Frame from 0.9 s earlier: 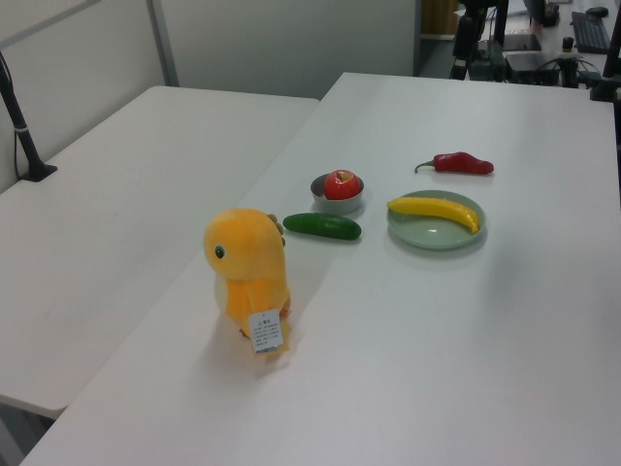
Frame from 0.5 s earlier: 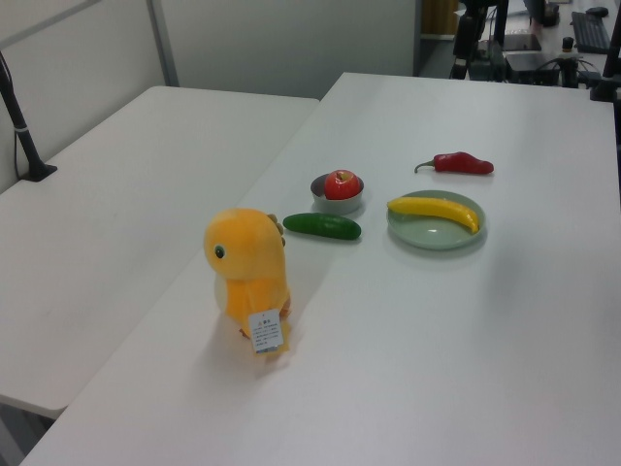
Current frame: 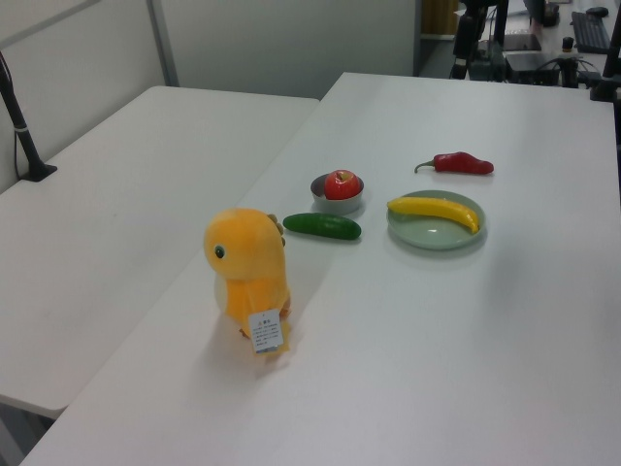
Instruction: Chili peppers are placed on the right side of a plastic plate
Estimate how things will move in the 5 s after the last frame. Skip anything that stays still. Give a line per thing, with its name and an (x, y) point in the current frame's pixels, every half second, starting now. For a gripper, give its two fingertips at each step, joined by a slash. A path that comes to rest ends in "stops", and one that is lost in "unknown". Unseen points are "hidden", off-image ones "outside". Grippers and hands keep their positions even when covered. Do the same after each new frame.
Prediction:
red chili pepper: (460, 163) (460, 163) (460, 163) (460, 163) (460, 163) (460, 163) (460, 163) (460, 164) (459, 164) (460, 155) (461, 148)
gripper: (468, 61)/(458, 77) (470, 62)/(460, 78) (477, 64)/(479, 81) (482, 47)/(482, 63) (480, 68)/(476, 84) (474, 109)/(468, 128) (471, 140)/(465, 159) (468, 154)/(464, 168) (466, 158)/(464, 166) (467, 147)/(465, 155) (467, 143)/(464, 149)

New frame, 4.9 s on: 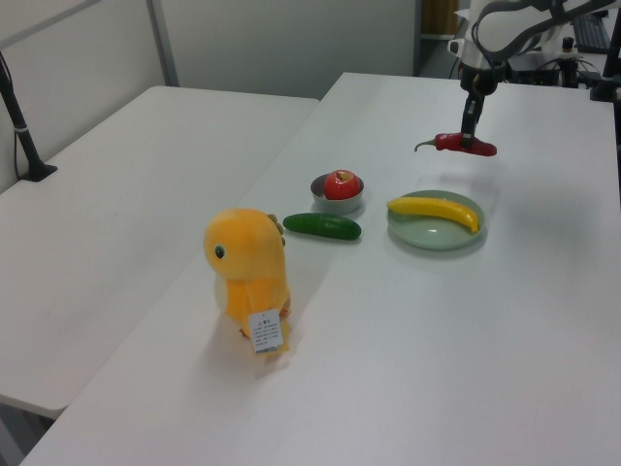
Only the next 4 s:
red chili pepper: (462, 145) (456, 165) (455, 180) stops
gripper: (468, 140)/(466, 147) (463, 163)/(460, 168) (462, 176)/(459, 181) (462, 173)/(458, 182) (458, 154)/(451, 167) (469, 77)/(456, 85) (512, 22)/(494, 24) (498, 45)/(480, 60) (468, 76)/(458, 94)

